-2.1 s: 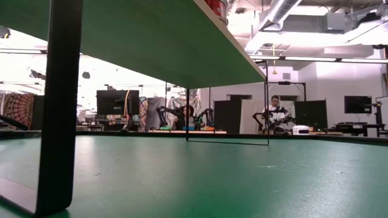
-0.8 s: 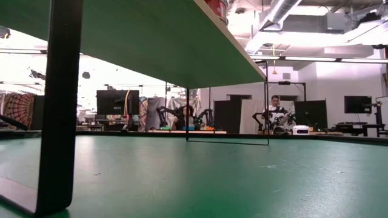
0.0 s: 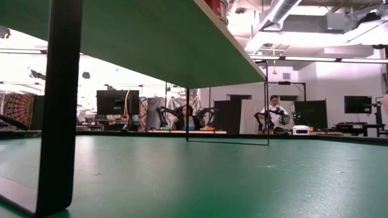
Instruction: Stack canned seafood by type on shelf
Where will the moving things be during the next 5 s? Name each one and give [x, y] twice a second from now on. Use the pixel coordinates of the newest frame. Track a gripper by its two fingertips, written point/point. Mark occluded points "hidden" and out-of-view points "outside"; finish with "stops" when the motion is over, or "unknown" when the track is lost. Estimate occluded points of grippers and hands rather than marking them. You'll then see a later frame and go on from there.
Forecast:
robot's left gripper: outside outside [64, 24]/[28, 1] [76, 2]/outside outside [80, 2]/outside [81, 5]/outside outside outside [55, 20]/outside [49, 3]/outside
robot's right gripper: outside outside outside outside outside outside outside outside outside outside outside/[116, 7]

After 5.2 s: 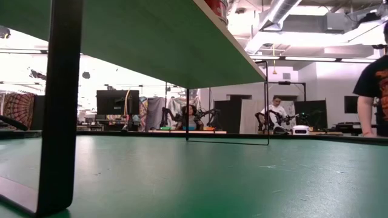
robot's left gripper: outside [61, 26]/[21, 2] [66, 6]/outside outside [113, 4]/outside [132, 16]/outside [143, 33]/[140, 18] [141, 37]/[138, 24] [139, 24]/[136, 9] outside outside
robot's right gripper: outside/[115, 3] outside/[116, 7] outside outside outside outside [164, 8]/[171, 16] [166, 5]/[174, 14] outside/[202, 3] [329, 9]/[323, 16] outside

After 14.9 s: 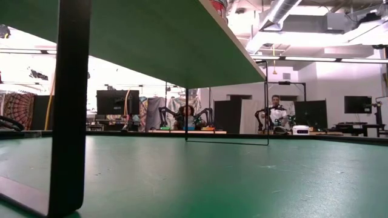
green and red labelled seafood can: hidden hidden hidden hidden hidden hidden [385, 145] [386, 145] [386, 120] hidden [387, 121]
robot's right gripper: outside outside outside outside outside outside outside outside outside [372, 80]/[373, 86] outside

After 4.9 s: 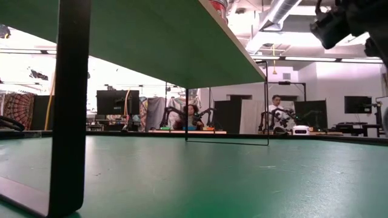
robot's right gripper: outside outside outside outside outside [372, 68]/[367, 79] outside outside outside outside outside

